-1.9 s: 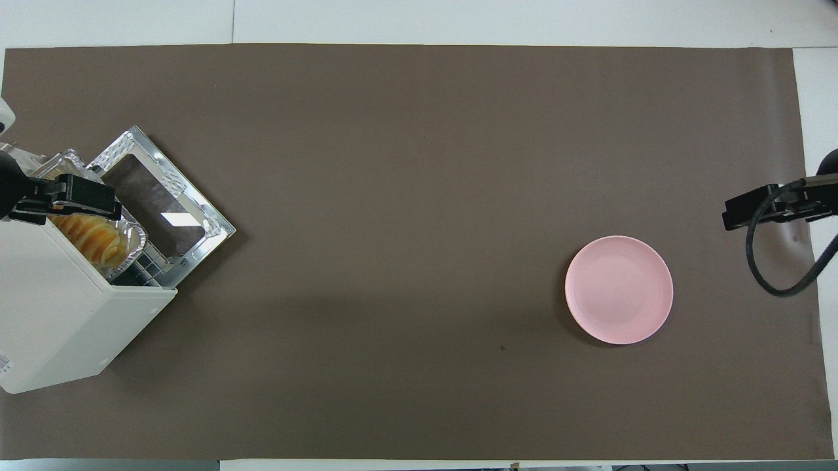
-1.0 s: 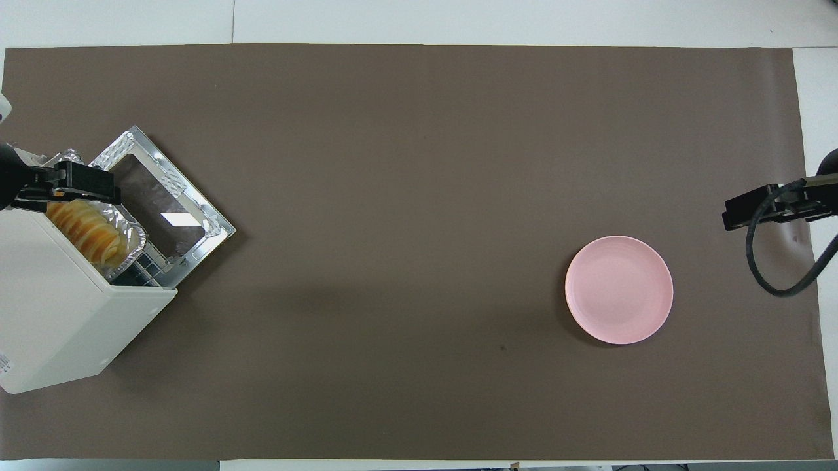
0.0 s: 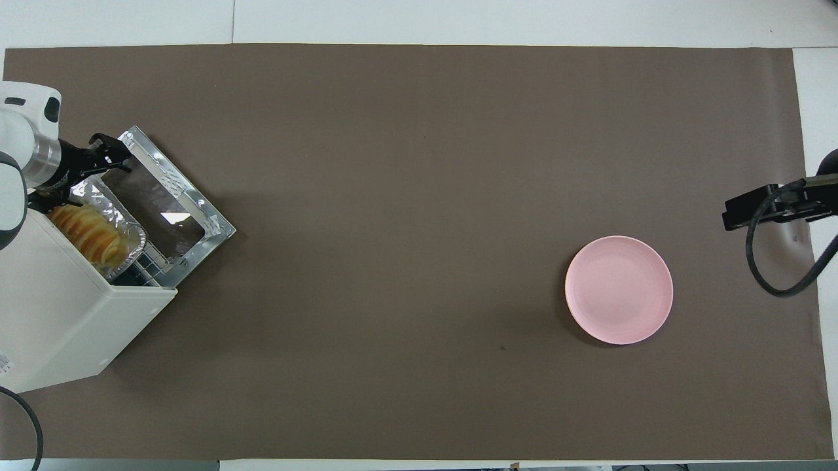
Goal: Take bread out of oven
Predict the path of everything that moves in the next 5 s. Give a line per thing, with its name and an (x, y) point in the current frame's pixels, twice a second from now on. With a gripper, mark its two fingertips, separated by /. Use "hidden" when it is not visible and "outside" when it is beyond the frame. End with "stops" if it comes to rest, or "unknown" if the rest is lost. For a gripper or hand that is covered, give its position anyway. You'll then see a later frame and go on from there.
aluminium foil tray: (86, 216) (86, 216) (93, 214) (186, 197) (300, 212) (343, 231) (352, 239) stops
golden ridged bread loaf: (85, 225) (85, 225) (91, 223) (182, 202) (296, 212) (339, 230) (347, 238) stops
robot's left gripper: (121, 166)/(76, 198) (131, 184)/(106, 203) (124, 199)/(124, 199) (218, 169)/(217, 169) (345, 210)/(344, 210) (384, 240)/(383, 240) (394, 234)/(372, 233) (287, 191)/(229, 200) (149, 225)/(78, 232) (127, 251)/(55, 263) (126, 230)/(55, 242)
robot's right gripper: (806, 213)/(730, 221) (806, 213)/(730, 221) (806, 213)/(730, 221) (810, 213)/(734, 220) (810, 213)/(734, 220) (810, 213)/(734, 220) (804, 213)/(729, 221) (681, 211)/(611, 214) (475, 234)/(420, 224) (413, 229)/(367, 218) (413, 236)/(384, 232)

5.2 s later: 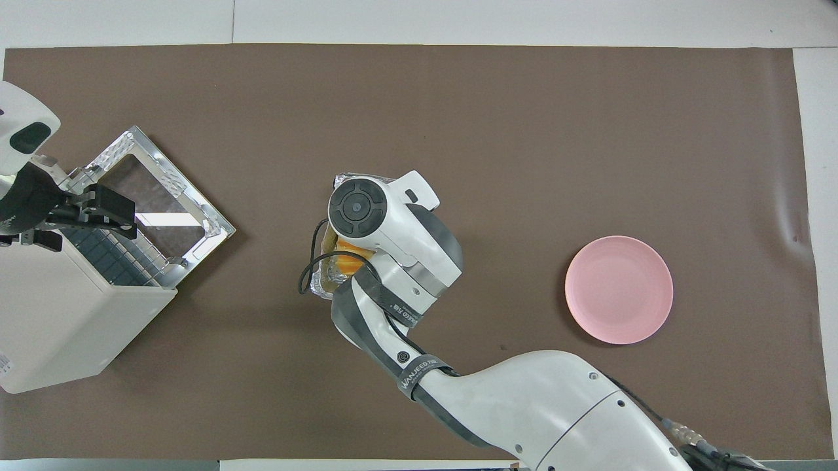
aluminium foil tray: (356, 238) (431, 191) (542, 151) (587, 140) (593, 137) stops
golden ridged bread loaf: (352, 237) (425, 189) (531, 150) (574, 140) (579, 139) (579, 139) (589, 141) (625, 173) (618, 271) (606, 288) (606, 288)
robot's left gripper: (128, 230)/(57, 242) (122, 229)/(50, 238) (115, 231)/(42, 238) stops
robot's right gripper: (405, 231)/(393, 229) (454, 178)/(453, 178) (597, 123)/(596, 123) (614, 115)/(613, 115) (634, 112)/(597, 119) (601, 134)/(569, 139) (592, 137)/(587, 138) (636, 169)/(632, 169) (622, 270)/(618, 271) (609, 286)/(606, 287) (656, 268)/(615, 274)

